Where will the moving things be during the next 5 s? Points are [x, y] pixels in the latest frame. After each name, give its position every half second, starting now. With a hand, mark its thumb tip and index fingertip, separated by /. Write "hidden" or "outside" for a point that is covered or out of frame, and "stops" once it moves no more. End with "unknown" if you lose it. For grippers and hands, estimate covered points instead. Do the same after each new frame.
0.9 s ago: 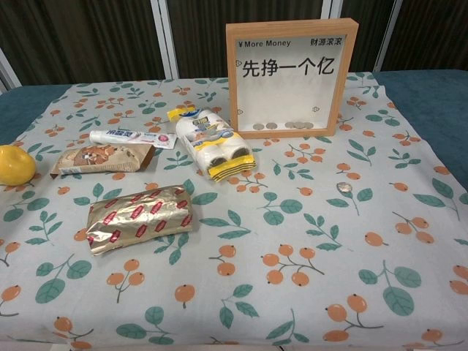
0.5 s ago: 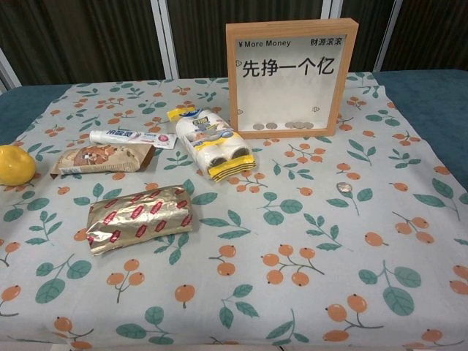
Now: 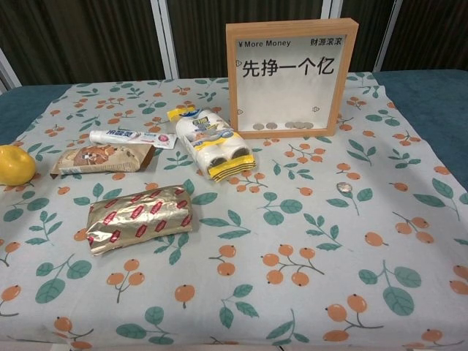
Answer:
right robot hand: outside [385, 189]/[354, 135] [371, 194]/[348, 159] [362, 196]/[348, 176] [359, 198]/[345, 179] [357, 198]/[342, 182] [354, 196]/[344, 187] [352, 195]/[350, 190] [351, 195]/[342, 182] [351, 194]/[346, 182] [349, 191]/[345, 182]

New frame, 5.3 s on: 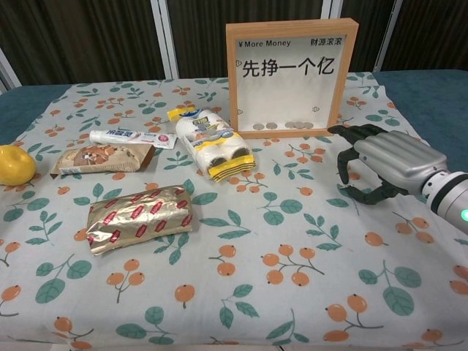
silver coin: [347, 189] [346, 185] [348, 171] [352, 144] hidden hidden [297, 4] [296, 12] [292, 18] [278, 104] [277, 126]
right robot hand: [347, 189]/[345, 182] [348, 188]/[347, 182] [350, 174]/[350, 168] [354, 146]/[354, 140] outside outside [301, 6]/[300, 1] [298, 13]/[300, 8] [295, 18]/[297, 13] [297, 18]/[293, 7] [383, 17]/[379, 1]

